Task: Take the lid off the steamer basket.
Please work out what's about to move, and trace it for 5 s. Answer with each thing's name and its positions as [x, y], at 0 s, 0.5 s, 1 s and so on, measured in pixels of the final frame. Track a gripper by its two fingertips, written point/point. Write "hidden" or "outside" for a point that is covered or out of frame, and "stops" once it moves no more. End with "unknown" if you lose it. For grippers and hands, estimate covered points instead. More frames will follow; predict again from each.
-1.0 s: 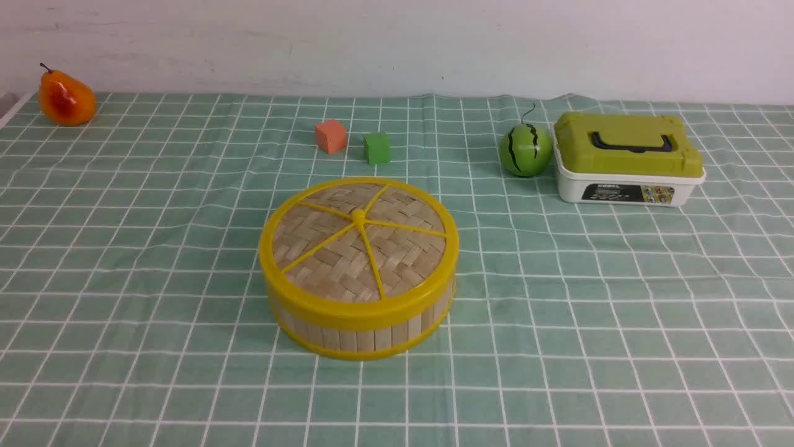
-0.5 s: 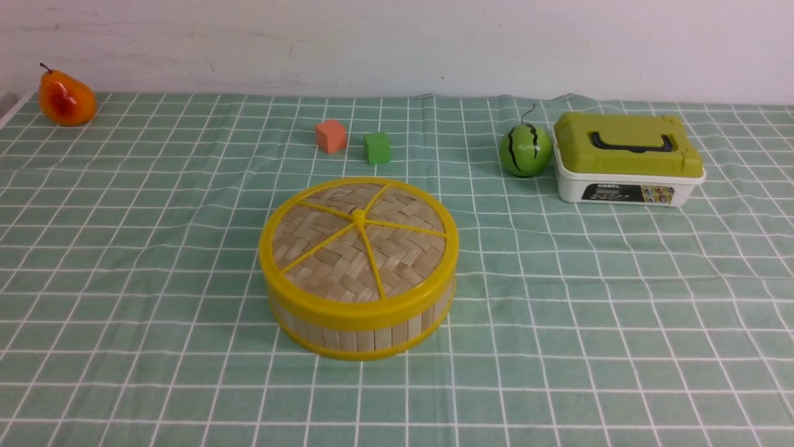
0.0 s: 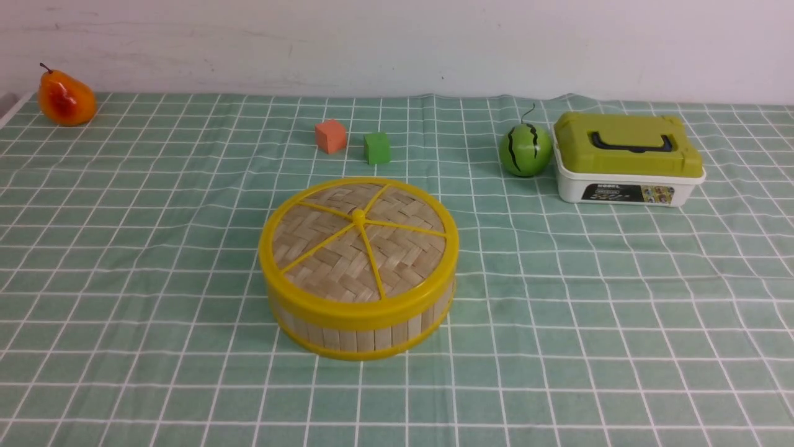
woven steamer lid with yellow rim: [360, 247] [360, 247] [360, 247] [360, 247] [360, 247] [360, 247] [360, 247] [360, 247] [360, 247] [301, 266] [156, 312]
robot's left gripper: outside outside outside/[58, 432] outside [171, 346]/[171, 346] [301, 210]/[301, 210] [359, 198]/[375, 201] [347, 210]/[376, 218] [356, 215]/[375, 219] [368, 192]/[380, 193] [194, 191]/[209, 191]

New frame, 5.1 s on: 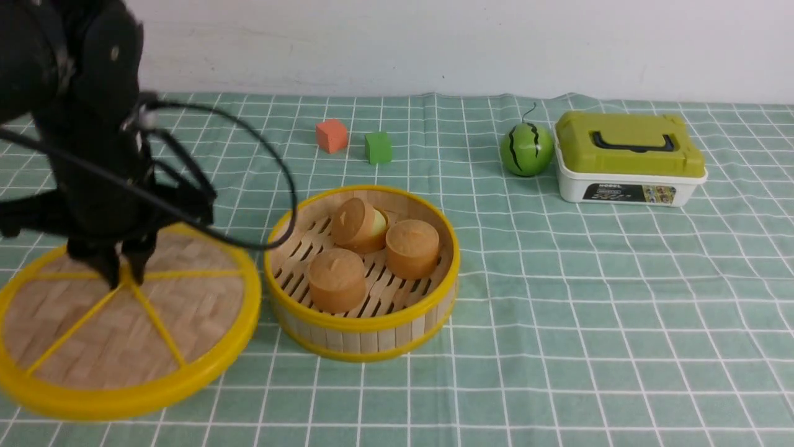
woven steamer lid with yellow rim: [127, 322] [147, 352] [159, 359] stops
robot's left gripper: [130, 263]/[146, 262] [147, 314]/[161, 311] [124, 317]/[166, 310] [20, 311]/[20, 311] outside outside [21, 433]/[21, 433] outside outside stops

